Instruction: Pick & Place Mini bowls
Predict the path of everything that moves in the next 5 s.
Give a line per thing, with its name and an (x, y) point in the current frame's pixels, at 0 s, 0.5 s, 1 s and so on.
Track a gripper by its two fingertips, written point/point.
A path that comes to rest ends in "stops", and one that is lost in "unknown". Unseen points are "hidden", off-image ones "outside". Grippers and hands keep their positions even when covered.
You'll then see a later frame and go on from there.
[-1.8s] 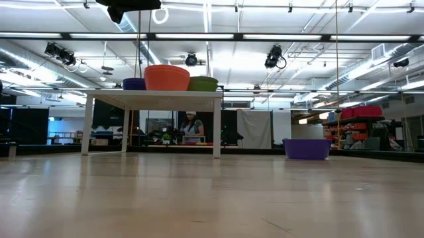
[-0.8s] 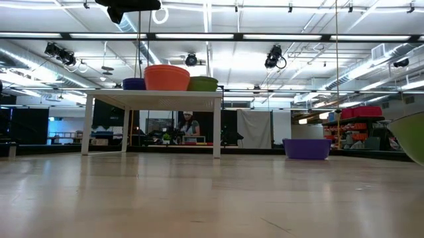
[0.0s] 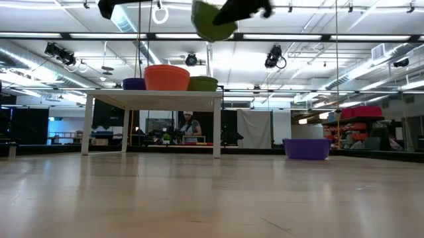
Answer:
green mini bowl: (214, 21) (197, 66) (203, 75) (202, 75) (201, 75) (201, 77) (201, 83) stops
robot's right gripper: (216, 23)/(216, 23) (196, 64)/(196, 64) (202, 75)/(201, 75) (201, 75)/(200, 74) (198, 72)/(197, 72) (199, 57)/(197, 59) (197, 76)/(197, 76) (195, 60)/(195, 60) (203, 76)/(203, 76) (199, 70)/(199, 71) (184, 64)/(184, 64)

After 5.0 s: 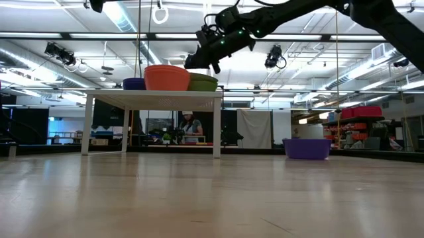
robot's right gripper: (184, 64)/(184, 64) (226, 48)/(226, 48) (306, 83)/(306, 83) (310, 126)/(307, 124) (308, 147)/(305, 145) (307, 148)/(307, 148) (299, 137)/(299, 137) (297, 129)/(296, 127) (303, 138)/(300, 135) (305, 140)/(302, 139) (310, 130)/(305, 132)

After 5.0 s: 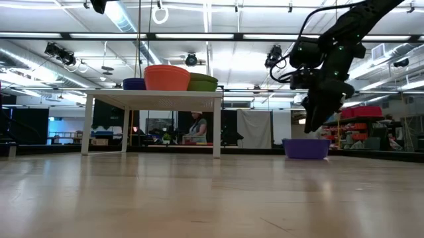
purple mini bowl: (306, 149) (306, 149) (299, 107) (291, 66) (287, 45) (286, 38) (284, 33) (275, 28) (266, 24) (240, 38) (184, 30)
robot's left gripper: outside outside outside outside outside outside (252, 12)/(242, 1) outside outside (226, 18)/(226, 18) outside
robot's right gripper: (310, 130)/(305, 132) (320, 146)/(313, 144) (314, 143)/(313, 143) (317, 83)/(316, 83) (341, 15)/(339, 16) (342, 9)/(341, 10) (335, 5)/(333, 6) outside outside outside outside

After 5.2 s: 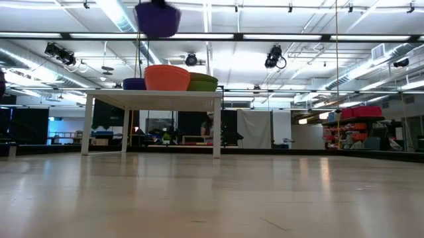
purple mini bowl: (158, 19) (153, 38) (148, 57) (143, 76) (141, 81) stops
robot's left gripper: (167, 6)/(167, 6) (163, 43)/(163, 43) (160, 54)/(160, 53) (160, 74)/(160, 74) (157, 75)/(160, 75) (148, 50)/(156, 47) (117, 32)/(122, 26) (104, 36)/(107, 29) (105, 40)/(108, 33) stops
robot's right gripper: outside outside outside outside outside outside (305, 0)/(300, 6) (329, 10)/(329, 11) (342, 22)/(341, 22) (346, 42)/(346, 43) (343, 48)/(343, 48)

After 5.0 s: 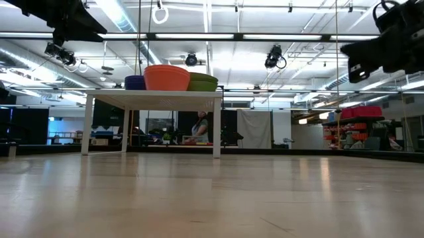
robot's left gripper: (105, 41)/(107, 34) (89, 21)/(88, 11) (96, 11)/(94, 5) (113, 35)/(113, 34) (114, 62)/(114, 62) (108, 61)/(107, 60) stops
robot's right gripper: (343, 48)/(343, 48) (336, 63)/(334, 64) (336, 62)/(334, 63) (336, 62)/(334, 63) (336, 62)/(334, 63) (336, 62)/(334, 63) (342, 50)/(341, 52) (347, 50)/(345, 52) stops

